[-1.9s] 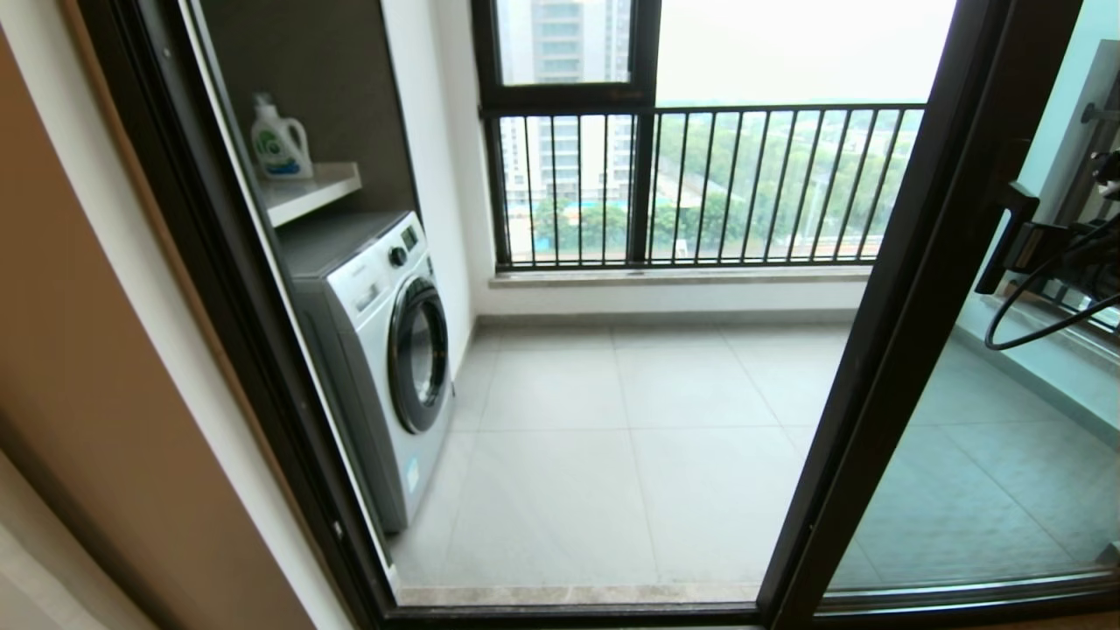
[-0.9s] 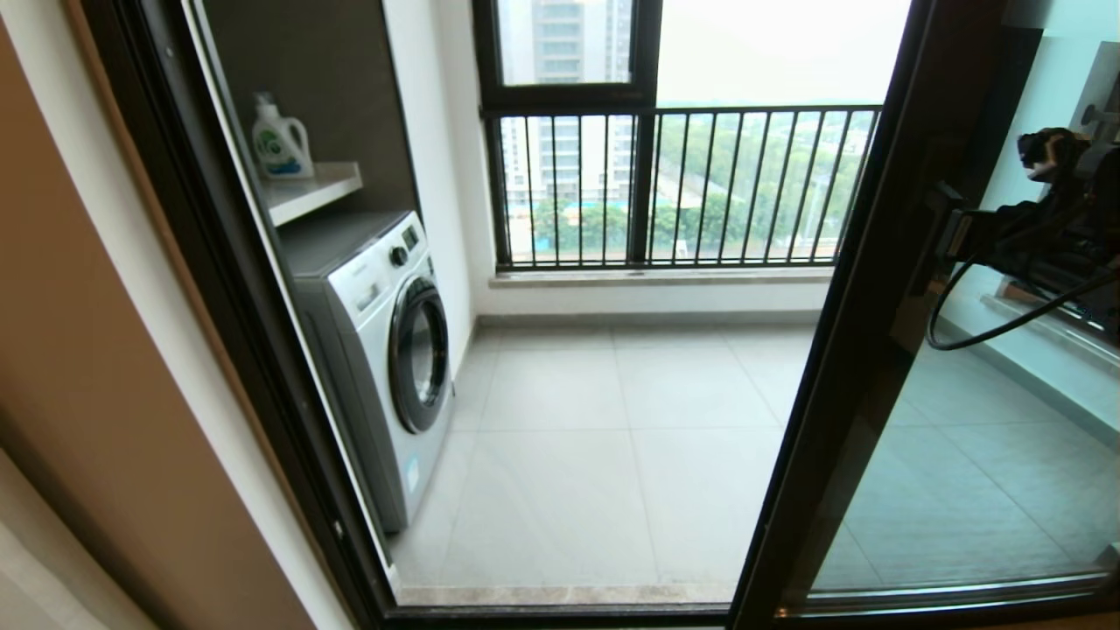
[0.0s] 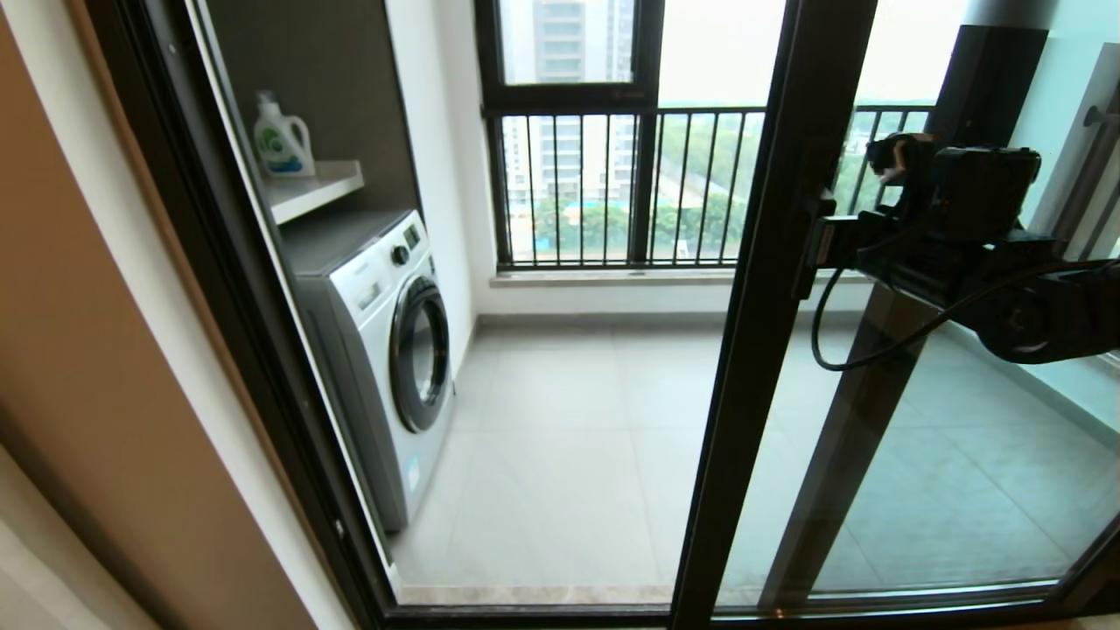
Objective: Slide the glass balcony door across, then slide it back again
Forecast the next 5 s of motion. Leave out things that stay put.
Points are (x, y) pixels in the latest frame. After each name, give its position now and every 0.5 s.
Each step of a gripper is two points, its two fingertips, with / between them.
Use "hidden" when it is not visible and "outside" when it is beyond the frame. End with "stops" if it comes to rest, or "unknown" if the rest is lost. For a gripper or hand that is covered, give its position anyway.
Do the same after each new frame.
black-framed sliding glass door: (933, 322) (907, 318) (882, 315) (856, 312) (840, 310) (825, 309) (810, 308) stops
robot's right gripper: (816, 203)/(819, 203) (752, 203)/(755, 203) (691, 206)/(694, 206) (638, 212)/(640, 212) (599, 224)/(601, 223) (610, 218)/(612, 218) (693, 223)/(695, 222) outside outside outside outside

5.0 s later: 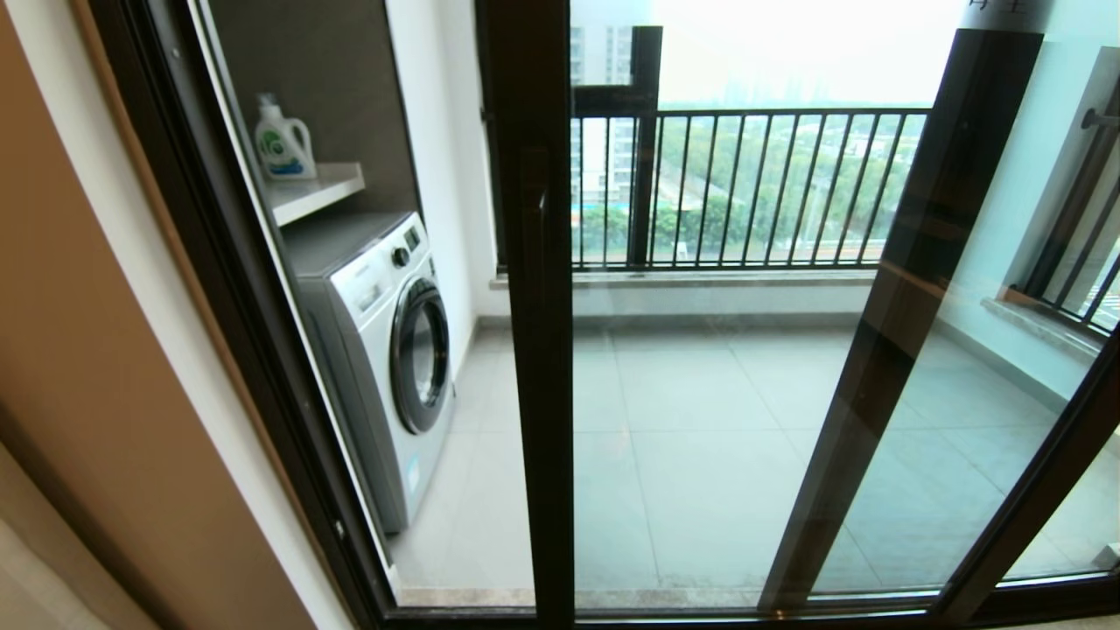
robot's left gripper: outside outside outside outside (19, 623)/(23, 625) (134, 390)/(138, 391) (322, 206)/(325, 206) (456, 182)/(458, 182) (537, 175)/(539, 175) (583, 205)/(586, 205) (576, 202)/(579, 202)

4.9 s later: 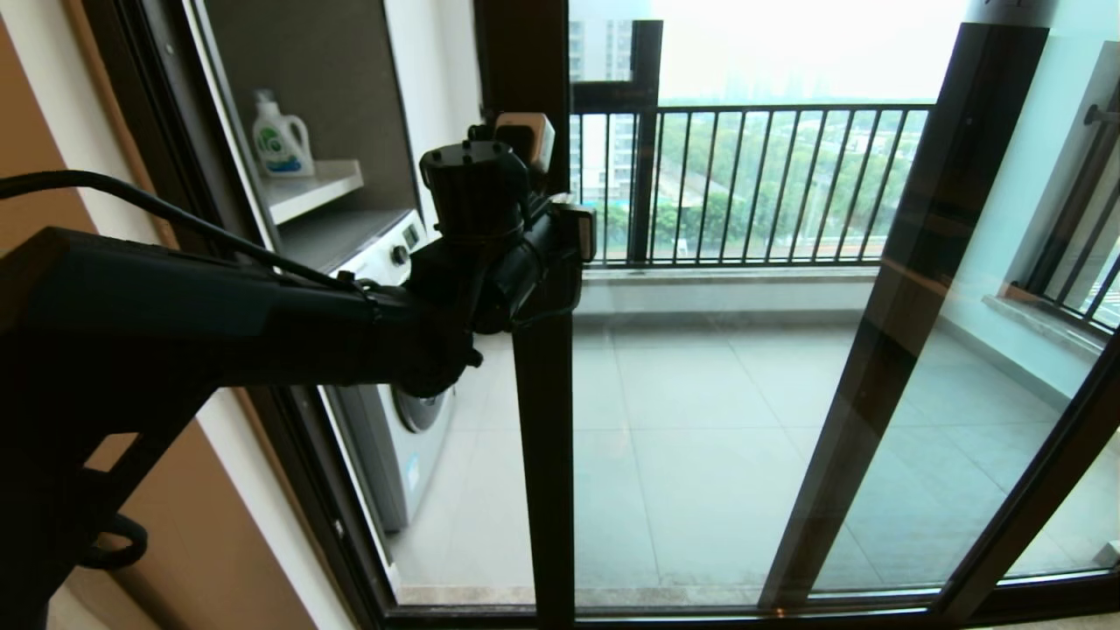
black-framed sliding glass door: (810, 308) (810, 308) (810, 308) (798, 307) (786, 306) (773, 304) (739, 301) (716, 300) (694, 298) (667, 297) (640, 297)
robot's left gripper: (577, 195)/(580, 196) (572, 201)/(574, 202) (559, 209)/(562, 209) (538, 210)/(540, 210) (510, 210)/(513, 211) (473, 211)/(476, 212) (428, 218)/(431, 218) (391, 210)/(393, 211) (352, 223)/(355, 223) (311, 214)/(314, 214) (284, 221)/(287, 221)

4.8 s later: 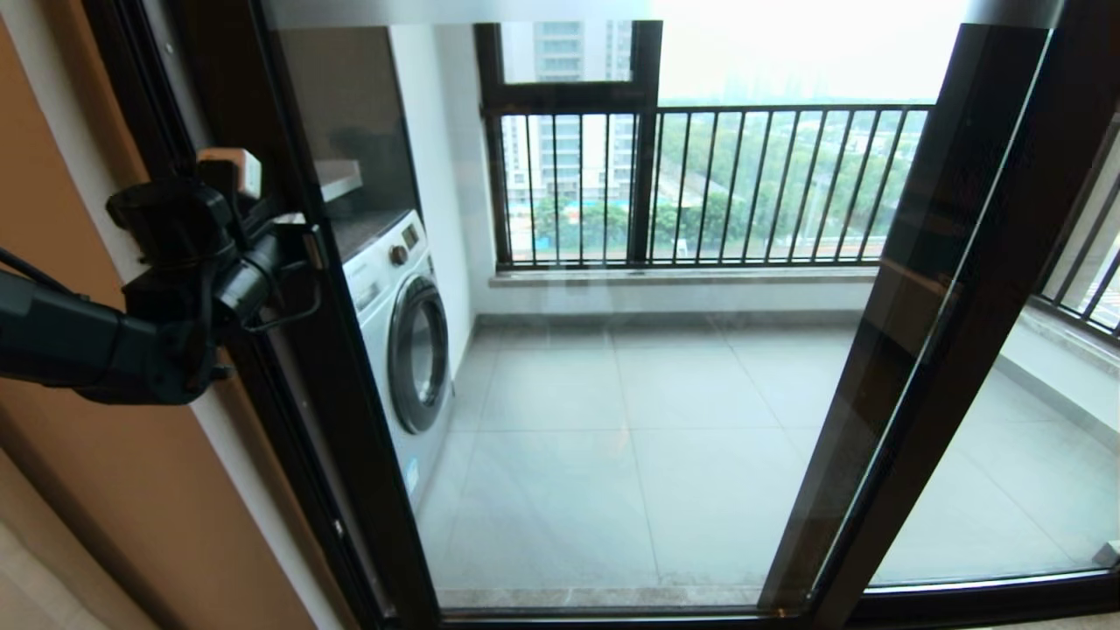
black-framed sliding glass door: (647, 297) (628, 297) (610, 297) (599, 297) stops
robot's left gripper: (296, 215)/(299, 215) (267, 224)/(270, 224) (231, 226)/(234, 226) (192, 229)/(195, 229) (189, 230)/(192, 230) (214, 214)/(217, 214) (213, 216)/(216, 215) (137, 260)/(140, 259) (169, 271)/(172, 271) (227, 269)/(229, 269) (300, 261)/(302, 261)

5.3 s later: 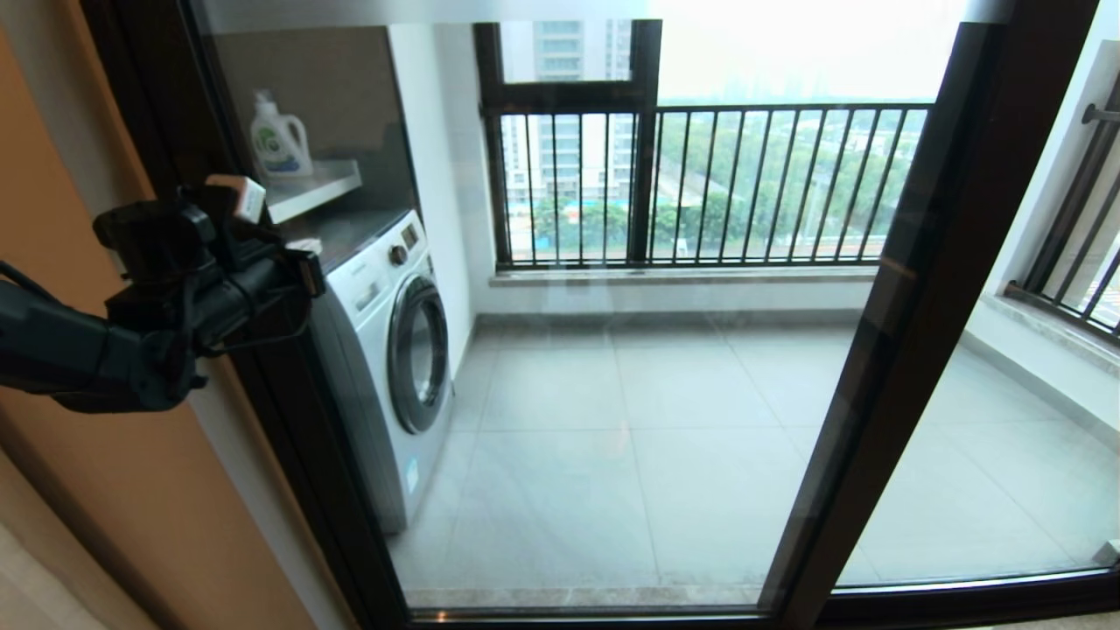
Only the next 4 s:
robot's left gripper: (317, 239)/(320, 239) (298, 187)/(301, 187) (259, 250)/(262, 250) outside outside outside outside stops

